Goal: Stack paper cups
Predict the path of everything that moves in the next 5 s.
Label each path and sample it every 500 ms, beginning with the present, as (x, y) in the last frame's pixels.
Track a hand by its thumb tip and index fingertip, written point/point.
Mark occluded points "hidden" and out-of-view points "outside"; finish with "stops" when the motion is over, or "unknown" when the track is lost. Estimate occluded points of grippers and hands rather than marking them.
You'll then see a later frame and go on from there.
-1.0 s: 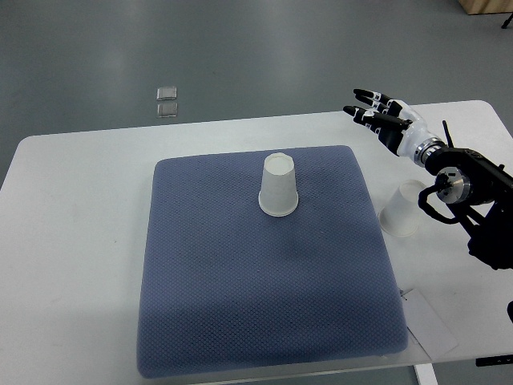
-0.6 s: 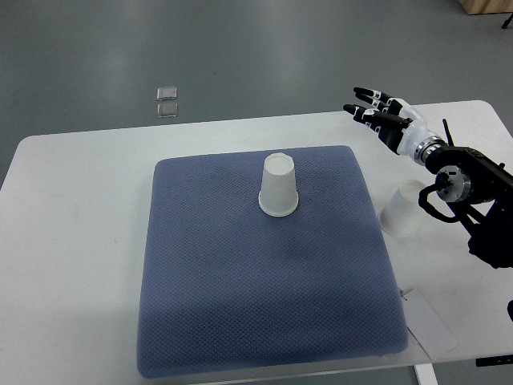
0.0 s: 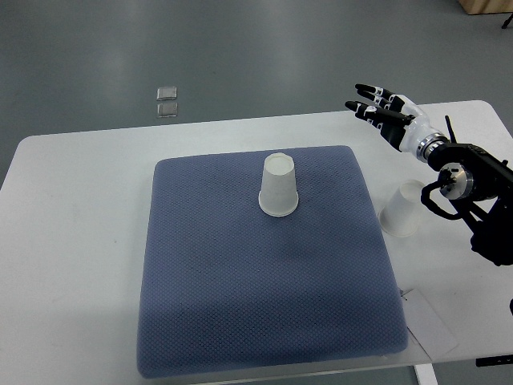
black and white robot hand: (345, 104)/(356, 86) (348, 99)/(358, 81) (352, 98)/(362, 79) (386, 99)/(391, 72) (431, 134)/(422, 100) (430, 183)/(410, 151) (422, 200)/(402, 169) (416, 209)/(395, 179) (417, 208)/(397, 179) (416, 212)/(396, 184) (413, 205)/(398, 183)

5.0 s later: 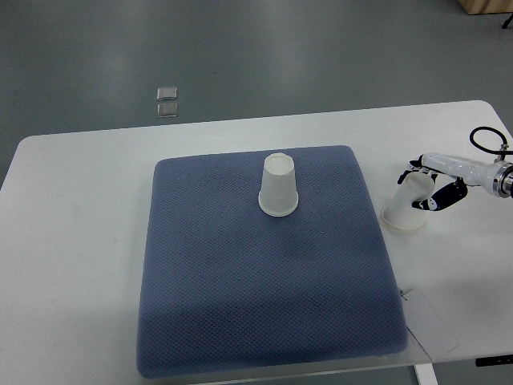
white paper cup: (408, 202) (363, 113) (294, 127) (273, 143) (281, 148) (284, 153) (280, 177) (279, 181) stops
black and white robot hand: (413, 205)/(398, 183) (370, 118)/(353, 92) (303, 131)/(279, 107) (281, 147)/(255, 127) (288, 152)/(264, 133) (293, 153)/(268, 134) (298, 165)/(267, 140) (303, 124)/(284, 92) (322, 84)/(329, 56) (318, 95)/(329, 75) (319, 106)/(329, 88)

